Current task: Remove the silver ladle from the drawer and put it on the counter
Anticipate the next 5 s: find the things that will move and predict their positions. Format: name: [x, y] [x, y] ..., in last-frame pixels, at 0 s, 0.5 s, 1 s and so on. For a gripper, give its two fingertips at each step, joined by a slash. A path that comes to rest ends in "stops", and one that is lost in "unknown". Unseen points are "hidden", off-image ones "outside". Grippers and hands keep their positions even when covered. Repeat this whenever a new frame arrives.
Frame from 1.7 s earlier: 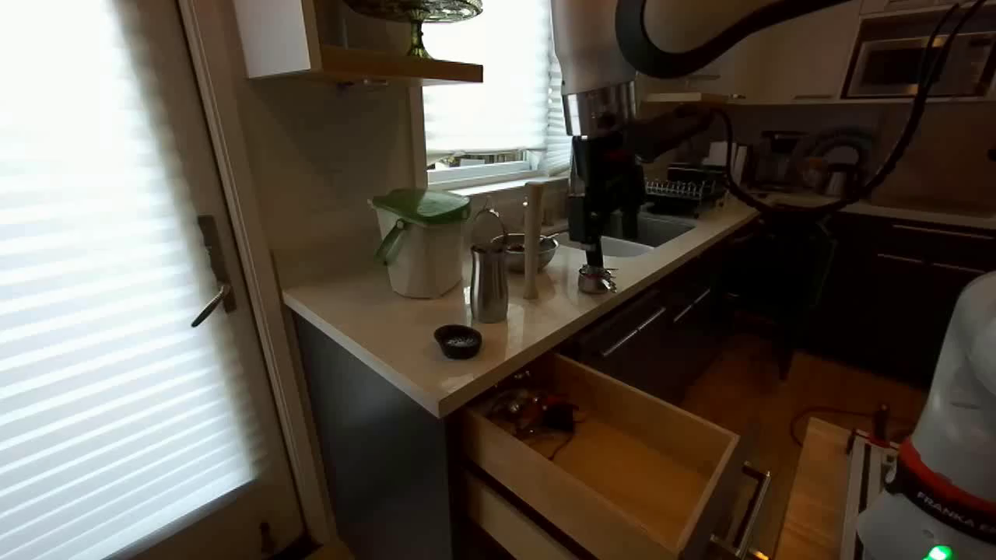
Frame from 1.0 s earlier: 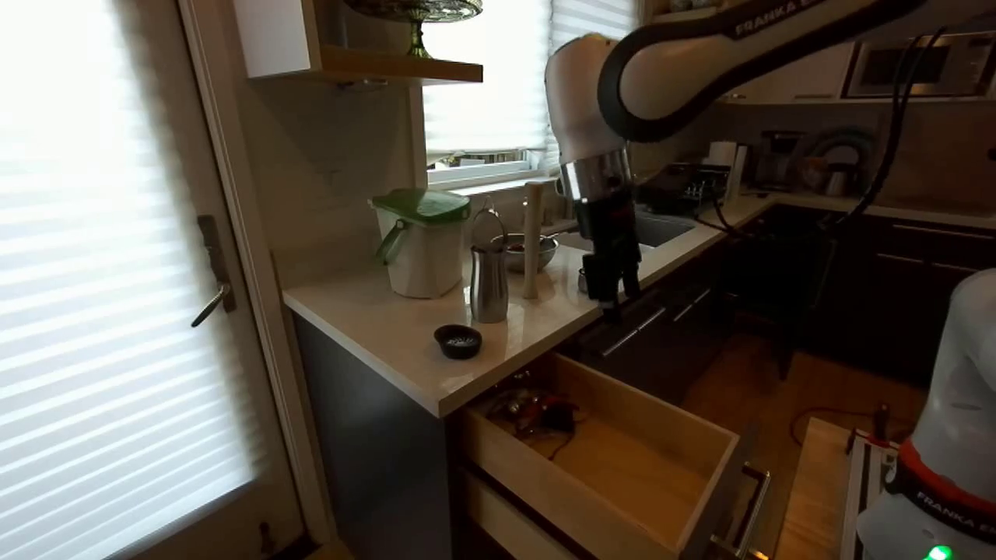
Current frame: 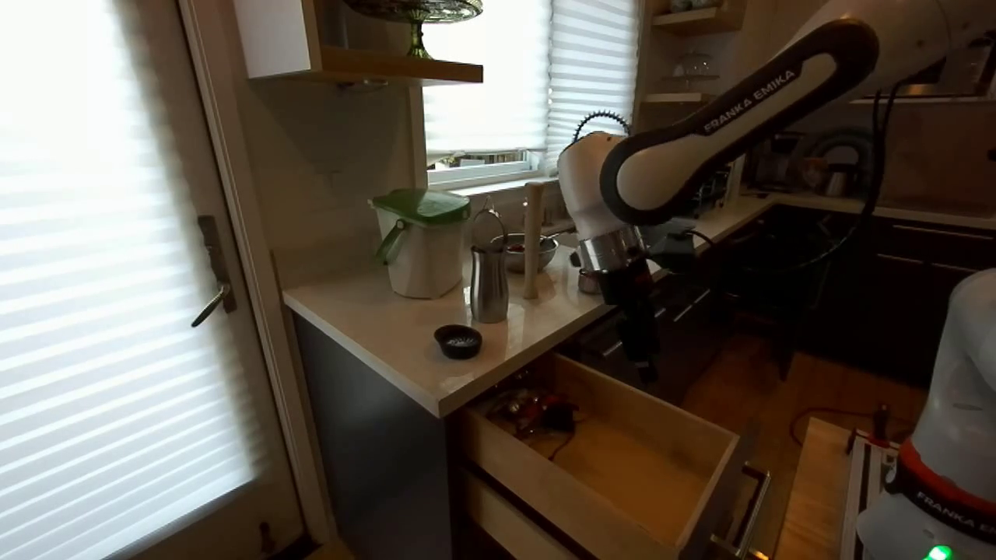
gripper: [654, 351]/[650, 378] [626, 348]/[638, 373] [604, 342]/[614, 368] [548, 364]/[557, 391] [545, 393]/[554, 423] [541, 390]/[547, 420] [533, 403]/[535, 432] [516, 423]/[517, 443] [508, 433]/[509, 450] [505, 436]/[506, 439] [508, 426]/[508, 430]

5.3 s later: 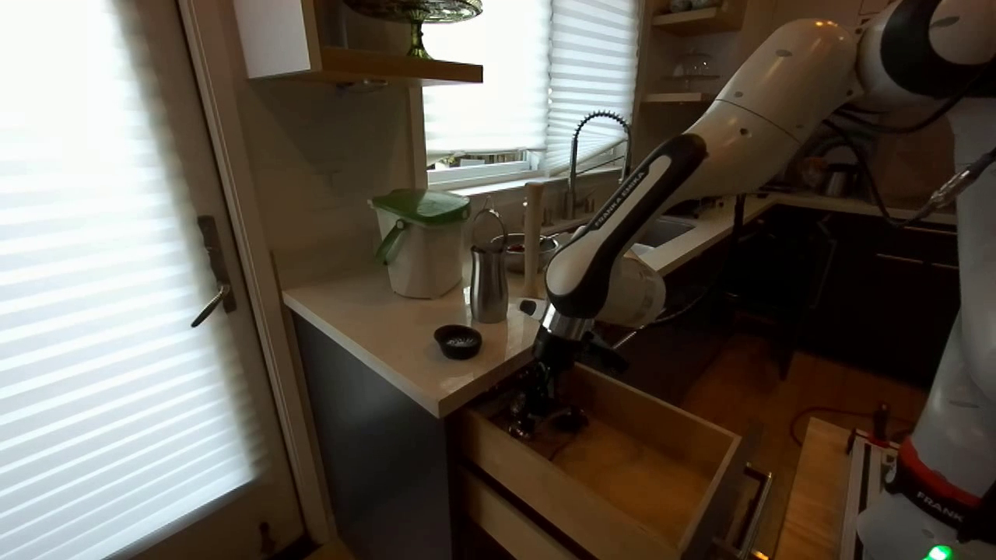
silver ladle: [528, 422] [554, 419] [543, 405] [530, 391] [518, 378] [551, 333] [573, 313] [595, 252] [590, 254] [577, 279] [573, 291]
gripper: [525, 426]/[526, 429] [556, 419]/[558, 422] [571, 401]/[572, 405] [542, 390]/[544, 392] [508, 377]/[509, 379] [545, 331]/[546, 335] [566, 312]/[567, 315] [586, 238]/[585, 241] [575, 241]/[574, 244] [570, 295]/[571, 298] [562, 293]/[563, 296]

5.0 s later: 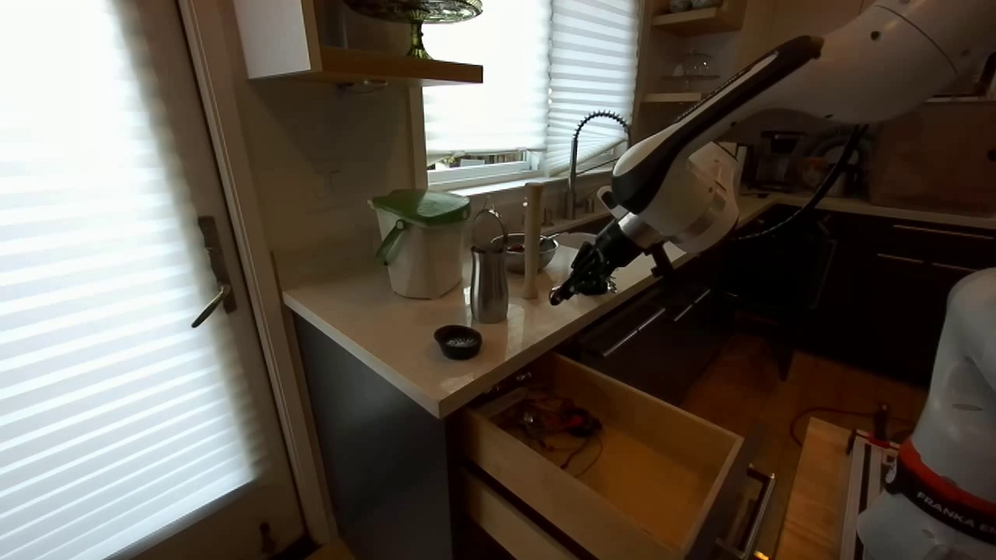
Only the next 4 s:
silver ladle: [573, 291] [563, 296] [552, 302] [543, 305] [540, 313] stops
gripper: [562, 293]/[563, 296] [550, 299]/[552, 303] [538, 303]/[540, 306] [530, 305]/[531, 309] [529, 316]/[530, 319] [526, 314]/[528, 323] [524, 302]/[531, 327] [539, 294]/[546, 323] [559, 293]/[573, 320]

